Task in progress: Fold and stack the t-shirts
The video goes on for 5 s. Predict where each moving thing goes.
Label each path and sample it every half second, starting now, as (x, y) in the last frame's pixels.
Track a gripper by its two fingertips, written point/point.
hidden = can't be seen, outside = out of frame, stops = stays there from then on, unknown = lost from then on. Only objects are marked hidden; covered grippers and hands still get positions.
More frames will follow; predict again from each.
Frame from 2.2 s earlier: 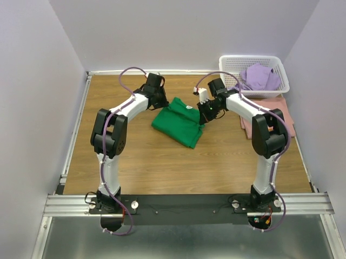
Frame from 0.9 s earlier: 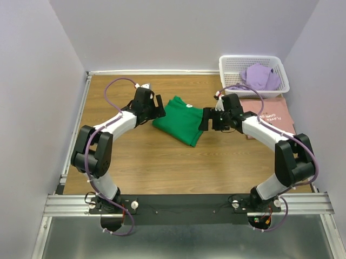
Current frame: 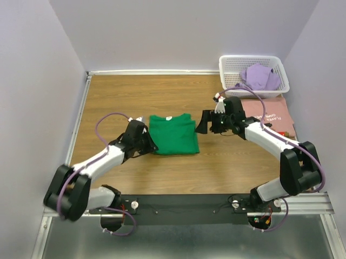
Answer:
green t-shirt: (174, 135) (165, 142) (165, 142) (165, 142) (165, 142) (165, 142) (167, 141) (178, 135) (192, 132) stops
robot's left gripper: (157, 148)/(157, 148) (153, 132)/(157, 131) (150, 126)/(161, 127) (158, 121)/(166, 126) (166, 119)/(171, 126) (145, 106)/(155, 110) (132, 118)/(142, 118) (138, 125)/(148, 126) (160, 134)/(167, 134) (167, 133)/(172, 133) (172, 138)/(172, 138)
robot's right gripper: (196, 130)/(209, 129) (190, 123)/(202, 120) (183, 118)/(188, 117) (180, 121)/(180, 121) (179, 122)/(180, 122) (171, 142)/(173, 141) (178, 158)/(181, 157) (208, 131)/(211, 130) (190, 118)/(201, 116) (178, 122)/(188, 122) (178, 124)/(186, 125)

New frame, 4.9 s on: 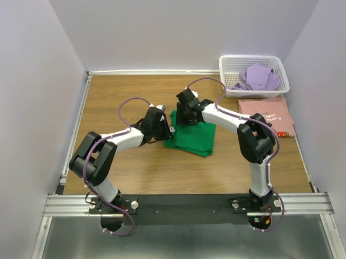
robot's left gripper: (172, 137)/(172, 136) (174, 143)/(174, 143) (174, 145)/(174, 145) (174, 134)/(174, 134) (174, 135)/(174, 135) (175, 135)/(175, 135) (175, 135)/(175, 135) (175, 135)/(175, 135) (174, 137)/(174, 137) (159, 131)/(163, 128) (182, 132)/(182, 132)
robot's right gripper: (177, 124)/(187, 124) (182, 125)/(183, 125) (183, 127)/(183, 127) (183, 127)/(183, 127) (182, 127)/(182, 127) (180, 127)/(180, 127) (179, 125)/(179, 125) (175, 130)/(175, 130) (171, 132)/(176, 131) (176, 120)/(186, 118) (202, 136)/(203, 136)

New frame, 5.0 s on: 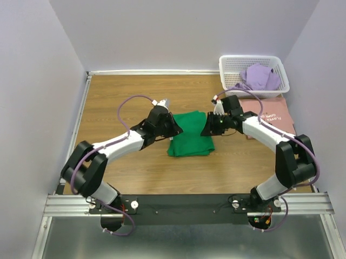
green t-shirt: (190, 134) (188, 132) (187, 129) (188, 127) (187, 127) (184, 134) stops
robot's left gripper: (182, 130)/(182, 130) (175, 144)/(175, 144) (162, 116)/(164, 116) (162, 109)/(163, 109) (164, 126)/(164, 126) (158, 111)/(159, 111) (163, 108)/(163, 108) (164, 118)/(164, 118) (161, 115)/(163, 114) (145, 126)/(147, 126) (147, 127)/(150, 126)
robot's right gripper: (201, 135)/(203, 135) (208, 149)/(209, 150) (182, 161)/(185, 162) (192, 118)/(196, 119) (204, 122)/(207, 124) (194, 142)/(197, 144) (189, 111)/(193, 112) (200, 117)/(202, 119) (186, 121)/(189, 122) (175, 151)/(177, 153) (176, 134)/(181, 135)

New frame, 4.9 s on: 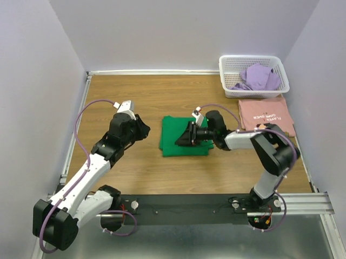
green t-shirt: (185, 136) (185, 136) (185, 136) (185, 136) (185, 136) (181, 133) (182, 133) (184, 134) (189, 136) (214, 126) (240, 119)
robot's left gripper: (146, 128)/(149, 128) (159, 129)/(164, 129) (205, 139)/(210, 144) (207, 151)/(211, 156) (205, 151)/(207, 155) (200, 149)/(200, 149) (202, 145)/(202, 145) (205, 143)/(205, 143) (205, 140)/(209, 144) (154, 103)/(164, 106) (136, 114)/(147, 114)
robot's right gripper: (175, 143)/(178, 144) (206, 123)/(219, 127) (225, 125)/(240, 131) (229, 128)/(243, 135) (228, 130)/(242, 138) (222, 130)/(232, 139) (211, 129)/(219, 139) (190, 127)/(196, 135) (197, 132)/(198, 132) (224, 118)/(225, 118) (252, 105)/(252, 105)

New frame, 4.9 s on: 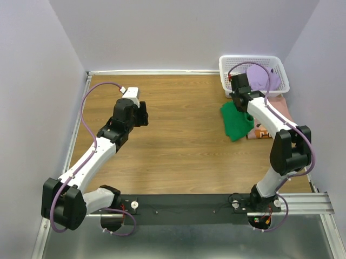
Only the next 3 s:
green t-shirt: (238, 120) (250, 118) (260, 118) (263, 119) stops
robot's left gripper: (136, 114)/(147, 114) (136, 113)/(147, 114) (136, 113)/(147, 113) (135, 112)/(146, 112) (114, 106)/(127, 103) (69, 129)/(84, 119) (74, 135)/(90, 123)
robot's right gripper: (246, 106)/(247, 106) (266, 106)/(267, 106) (265, 115)/(277, 110) (281, 103)/(298, 101) (308, 97)/(331, 111) (298, 116)/(321, 128) (285, 118)/(307, 127)

